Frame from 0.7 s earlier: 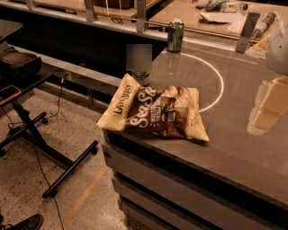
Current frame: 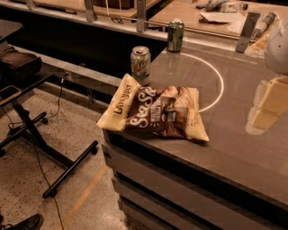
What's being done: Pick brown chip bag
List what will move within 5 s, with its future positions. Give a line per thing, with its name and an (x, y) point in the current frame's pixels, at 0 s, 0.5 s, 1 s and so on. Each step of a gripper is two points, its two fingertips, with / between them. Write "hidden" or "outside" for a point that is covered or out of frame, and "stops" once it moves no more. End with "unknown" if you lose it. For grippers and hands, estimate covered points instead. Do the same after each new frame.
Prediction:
brown chip bag: (155, 111) (155, 111) (155, 111) (155, 111) (155, 111) (155, 111) (155, 111) (156, 111) (156, 112) (158, 112) (170, 100)
robot gripper: (253, 132)/(247, 53) (223, 135)/(212, 61) (193, 138)/(178, 70) (173, 141)/(155, 75) (168, 134)/(151, 71) (160, 126)/(145, 67) (154, 126)/(142, 75) (151, 126)/(142, 85) (147, 122)/(145, 90) (148, 117)/(149, 95) (162, 103)/(164, 85)

